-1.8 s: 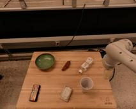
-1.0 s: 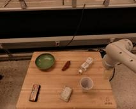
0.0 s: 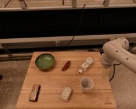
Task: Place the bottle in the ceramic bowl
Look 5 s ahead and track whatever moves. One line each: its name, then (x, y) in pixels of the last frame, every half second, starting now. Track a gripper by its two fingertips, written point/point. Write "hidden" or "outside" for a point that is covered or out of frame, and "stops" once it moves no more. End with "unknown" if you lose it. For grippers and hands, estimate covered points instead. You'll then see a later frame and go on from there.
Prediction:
robot's right gripper: (104, 78)/(100, 63) (102, 75)/(97, 61) (98, 71)/(92, 58) (94, 69)/(88, 57) (92, 69)/(86, 57) (91, 69)/(85, 58) (91, 69)/(84, 59) (91, 69)/(83, 59) (90, 70)/(83, 60) (89, 71)/(82, 61) (89, 72)/(82, 62)

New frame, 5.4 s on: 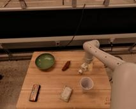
robot's right gripper: (89, 72)/(82, 63) (89, 72)/(82, 63) (89, 73)/(81, 63) (89, 73)/(81, 64) (88, 73)/(82, 65) (86, 71)/(83, 68) (85, 70)/(85, 69) (85, 70)/(85, 70) stops

